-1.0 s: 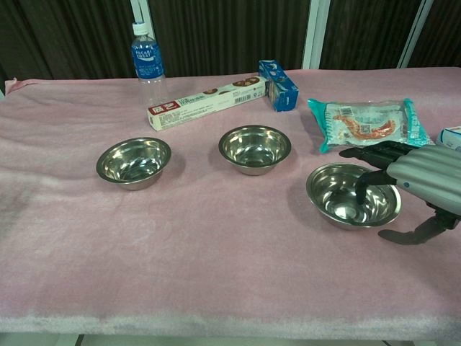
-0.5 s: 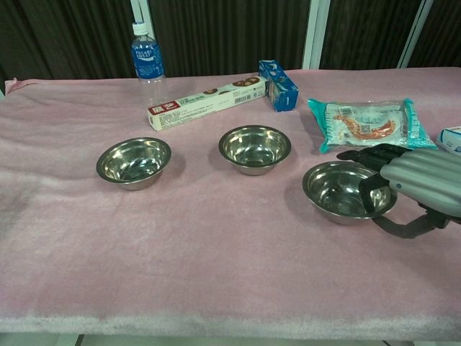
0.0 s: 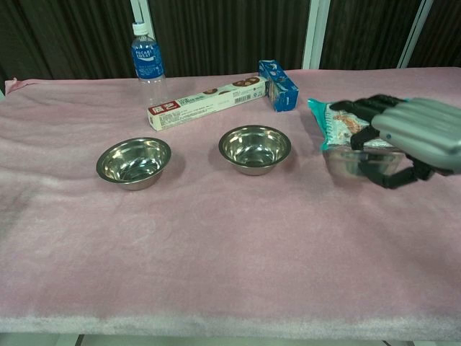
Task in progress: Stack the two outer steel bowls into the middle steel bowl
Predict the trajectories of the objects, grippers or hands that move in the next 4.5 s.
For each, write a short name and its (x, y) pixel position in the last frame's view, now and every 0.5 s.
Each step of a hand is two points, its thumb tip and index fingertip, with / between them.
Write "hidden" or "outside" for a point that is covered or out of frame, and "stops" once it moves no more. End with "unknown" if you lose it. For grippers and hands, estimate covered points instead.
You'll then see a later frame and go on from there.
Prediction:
steel bowl: (362, 163) (285, 87) (265, 132) (254, 151) stops
steel bowl: (134, 163) (134, 163) (134, 163) (134, 163) (134, 163) (134, 163) (138, 161) (163, 105) (235, 119) (252, 149)
left robot hand: outside outside outside outside (28, 197)/(56, 129) (103, 197)/(126, 149) (126, 185)/(127, 180) (154, 134)/(153, 128) (220, 148)/(223, 141) (225, 167)/(242, 112)
right robot hand: (359, 165)/(357, 152) (274, 86)/(272, 73) (270, 133)/(242, 102) (343, 128)/(311, 71) outside outside outside outside outside outside

